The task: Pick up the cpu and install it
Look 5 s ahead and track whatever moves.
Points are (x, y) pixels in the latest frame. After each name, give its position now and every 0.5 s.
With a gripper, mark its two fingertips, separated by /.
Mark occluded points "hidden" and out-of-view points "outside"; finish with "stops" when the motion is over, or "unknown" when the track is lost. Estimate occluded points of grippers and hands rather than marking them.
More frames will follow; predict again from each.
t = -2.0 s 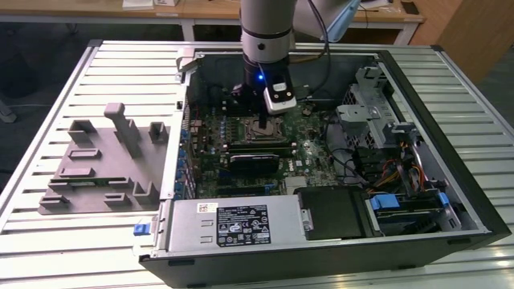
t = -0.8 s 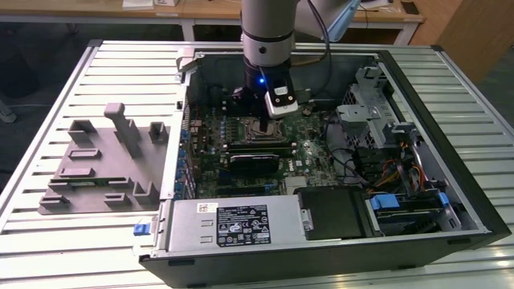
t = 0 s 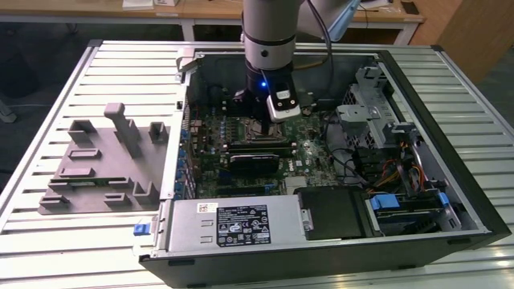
gripper: (266, 135)/(265, 135) (266, 137)/(266, 137) (266, 139)/(265, 139) (264, 139)/(264, 139) (263, 138)/(263, 138) (260, 138)/(260, 138) (259, 140)/(259, 140) stops

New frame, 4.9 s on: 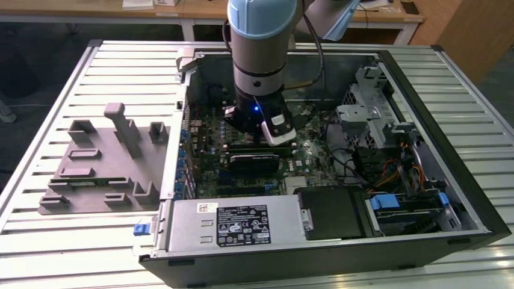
gripper: (257, 143)/(257, 143) (255, 142)/(255, 142) (254, 143)/(254, 143) (253, 145)/(253, 145) (252, 144)/(251, 144) (251, 144)/(250, 144) (250, 144)/(249, 144) stops

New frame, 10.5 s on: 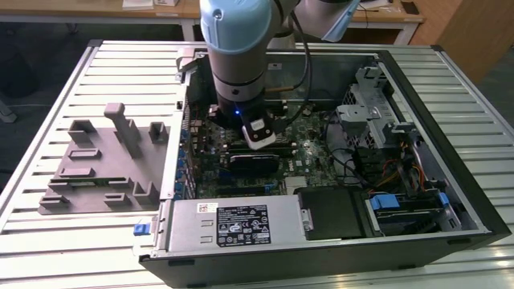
gripper: (243, 138)/(243, 138) (245, 138)/(245, 138) (248, 138)/(247, 137) (248, 134)/(248, 134) (250, 134)/(250, 134) (253, 135)/(253, 135) (256, 135)/(255, 135) (258, 133)/(258, 133) (260, 130)/(260, 130) stops

